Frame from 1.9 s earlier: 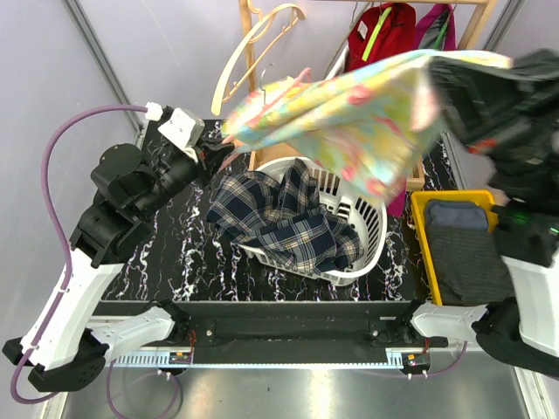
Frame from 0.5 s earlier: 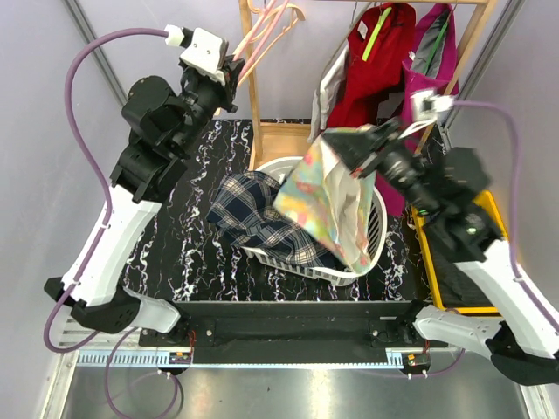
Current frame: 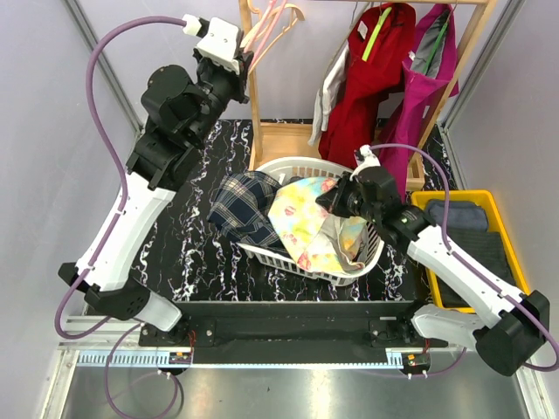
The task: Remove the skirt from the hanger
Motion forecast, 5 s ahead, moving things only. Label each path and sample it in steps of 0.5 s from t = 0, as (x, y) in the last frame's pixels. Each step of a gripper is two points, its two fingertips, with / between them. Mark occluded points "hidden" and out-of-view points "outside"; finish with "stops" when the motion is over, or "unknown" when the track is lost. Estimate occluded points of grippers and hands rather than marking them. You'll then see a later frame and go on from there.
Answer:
pink hanger: (266, 31) (249, 57) (267, 46) (286, 35) (289, 29) (290, 32) (293, 40) (280, 44) (292, 39) (280, 44) (279, 42)
robot's left gripper: (250, 52)/(251, 52) (225, 99)/(226, 99) (262, 100)/(262, 101) (272, 62)/(273, 62) (265, 58)/(266, 58) (252, 64)/(286, 77) (241, 47)/(283, 67) (318, 61)/(350, 81) (319, 59)/(350, 79) (322, 60)/(328, 64) (327, 74)/(334, 79)
robot's right gripper: (319, 200)/(319, 200) (320, 197)/(320, 197) (317, 214)/(336, 218) (322, 215)/(348, 219) (336, 210)/(355, 210) (333, 209)/(352, 209) (332, 208)/(351, 209) (333, 216)/(353, 216) (335, 217)/(354, 218) (334, 217)/(353, 218) (335, 211)/(355, 213)

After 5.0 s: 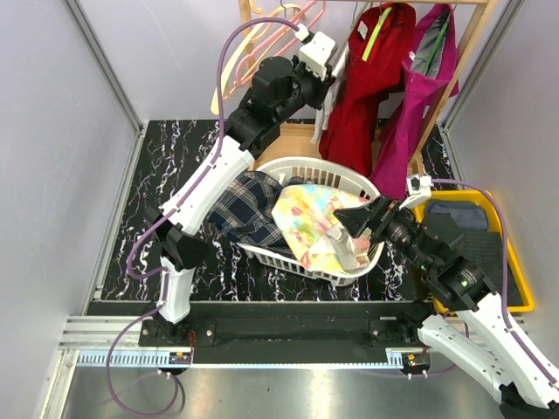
white skirt: (331, 87) (331, 87) (322, 69) (277, 105) (263, 132) (262, 143) (261, 146) (261, 153) (260, 160) (319, 168) (413, 201)
grey hanger: (347, 42) (349, 41) (328, 28) (285, 55) (273, 75) (272, 83) (271, 87) (273, 95) (272, 106) (270, 115) (268, 116)
robot's left gripper: (329, 75)/(333, 78) (326, 71)/(326, 72) (306, 40)/(306, 41) (257, 65)/(257, 65) (232, 94)/(233, 95) (218, 102)/(218, 102) (210, 103)/(210, 104) (218, 111)/(219, 111) (221, 116)/(221, 117) (236, 130)/(237, 130) (232, 126)/(233, 126)
robot's right gripper: (335, 211)/(355, 212) (337, 210)/(356, 211) (337, 210)/(356, 211) (334, 208)/(354, 210) (308, 171)/(321, 175) (305, 154)/(311, 162) (314, 142)/(313, 150) (315, 138)/(312, 146) (306, 138)/(306, 138) (359, 78)/(359, 78) (423, 93)/(423, 93)

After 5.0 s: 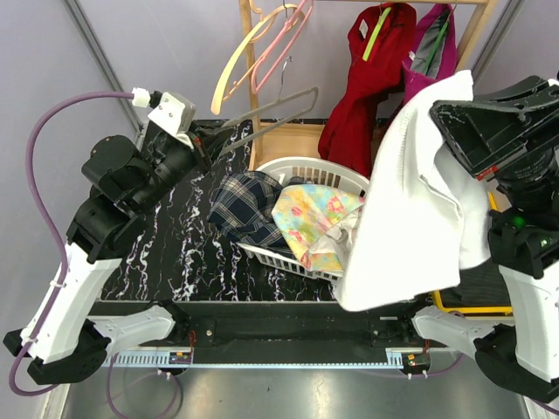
white skirt: (416, 203) (326, 158) (311, 198) (313, 211) stops
grey hanger: (267, 118) (278, 69) (295, 46) (305, 29) (306, 32) (307, 36) (313, 41) stops
robot's left gripper: (233, 126)/(233, 127) (238, 85)/(238, 85) (265, 62)/(266, 63) (285, 48)/(285, 48) (289, 40)/(289, 40) (289, 56)/(289, 56) (264, 73)/(300, 86) (241, 37)/(288, 54) (353, 45)/(389, 67) (357, 46)/(393, 67) (348, 60)/(358, 66)
robot's right gripper: (424, 91)/(424, 91) (349, 99)/(349, 99) (324, 152)/(324, 152) (325, 201)/(325, 201) (321, 224)/(336, 229) (330, 204)/(345, 209) (332, 191)/(353, 198) (334, 192)/(355, 198) (342, 206)/(360, 207) (345, 211)/(361, 210) (346, 210)/(362, 210)

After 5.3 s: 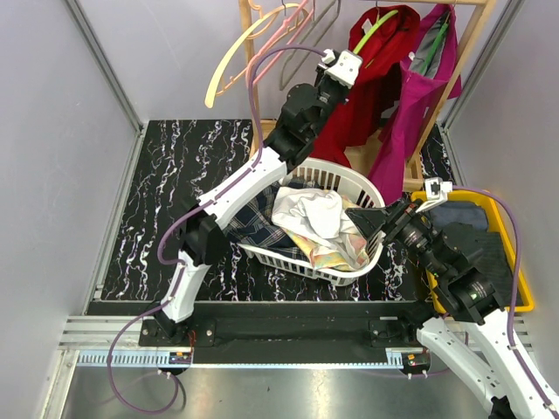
grey hanger: (310, 42) (310, 39) (314, 35) (314, 33) (312, 34) (306, 37) (304, 38) (303, 39) (302, 40) (300, 41) (297, 43)
red skirt: (362, 87) (357, 88) (342, 97) (327, 107) (319, 109) (305, 113) (302, 113) (302, 113) (301, 112) (300, 112) (304, 108)
lime green hanger: (374, 31) (373, 31) (362, 32) (351, 33) (341, 33) (322, 34) (320, 33) stops
magenta skirt: (418, 103) (418, 103) (418, 103) (418, 103) (418, 103) (418, 101) (415, 95) stops
robot's left gripper: (347, 59)/(351, 62) (346, 58)/(350, 61) (346, 34)/(349, 37) (333, 28)/(336, 29) (323, 37)/(325, 39) (308, 52)/(310, 54) (308, 56)/(310, 58) (310, 58)/(312, 60) (315, 72)/(317, 73) (312, 68)/(314, 69) (300, 83)/(302, 85)
robot's right gripper: (347, 209)/(364, 209) (349, 208)/(366, 209) (348, 206)/(365, 207) (348, 206)/(365, 207) (350, 158)/(371, 163) (354, 34)/(361, 54) (348, 22)/(342, 43) (343, 5)/(344, 18) (323, 20)/(324, 37) (306, 26)/(308, 42) (298, 36)/(298, 37)

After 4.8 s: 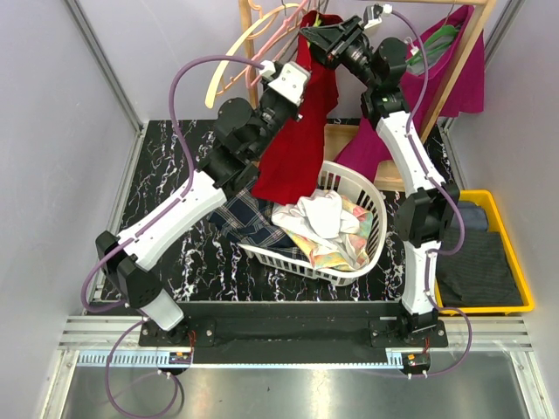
grey hanger: (297, 42) (298, 44) (299, 45) (298, 45) (293, 42) (298, 32) (301, 33) (287, 42) stops
red skirt: (299, 112) (312, 104) (325, 96) (338, 151) (336, 169) (339, 184) (339, 185) (345, 126) (325, 122) (328, 117) (334, 113)
lime green hanger: (314, 31) (321, 37) (329, 44) (341, 115) (377, 176) (375, 183) (365, 172) (357, 106) (303, 109) (307, 111) (310, 106)
robot's left gripper: (308, 70)/(310, 72) (292, 88)/(297, 92) (266, 67)/(305, 93) (257, 50)/(300, 77) (205, 11)/(253, 31) (260, 43)/(285, 65) (276, 67)/(290, 91) (245, 138)/(259, 196) (307, 143)/(330, 178) (286, 139)/(311, 175) (311, 160)/(325, 181)
robot's right gripper: (300, 32)/(300, 39) (295, 31)/(295, 31) (315, 52)/(315, 52) (330, 126)/(330, 126) (366, 193)/(366, 193) (369, 207)/(369, 207) (358, 193)/(358, 193) (355, 99)/(355, 99) (287, 126)/(287, 126) (296, 121)/(296, 121) (298, 115)/(298, 115)

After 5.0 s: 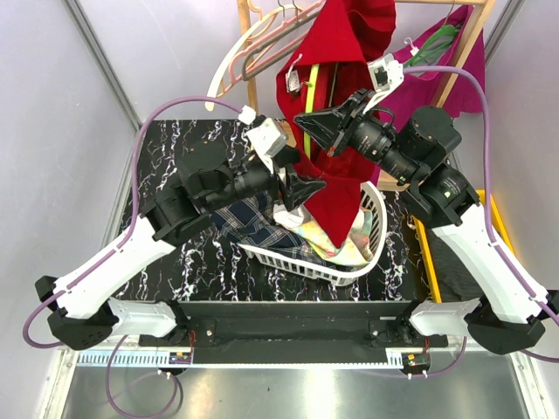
red skirt: (334, 113) (334, 112) (336, 112) (334, 117) (324, 148) (313, 179) (307, 208) (326, 223) (331, 219) (332, 220) (328, 233)
lime green hanger: (309, 107) (313, 103) (312, 108) (313, 107) hidden hidden hidden (330, 227) (332, 218) (334, 219) (336, 232)
robot's left gripper: (309, 158)/(325, 182) (315, 163)/(317, 166) (309, 164)/(313, 172) (309, 164)/(309, 165) (304, 136)/(304, 137) (303, 135)/(307, 143) (281, 117)/(302, 169) (260, 118)/(284, 173) (288, 153)/(303, 198) (283, 143)/(300, 190) (250, 92)/(275, 138)
robot's right gripper: (298, 115)/(298, 115) (301, 112)/(301, 112) (301, 115)/(301, 115) (302, 118)/(302, 118) (307, 125)/(307, 125) (295, 180)/(295, 180) (302, 218)/(302, 218) (322, 235)/(322, 235) (324, 232)/(324, 232) (327, 236)/(327, 236) (329, 248)/(329, 248)

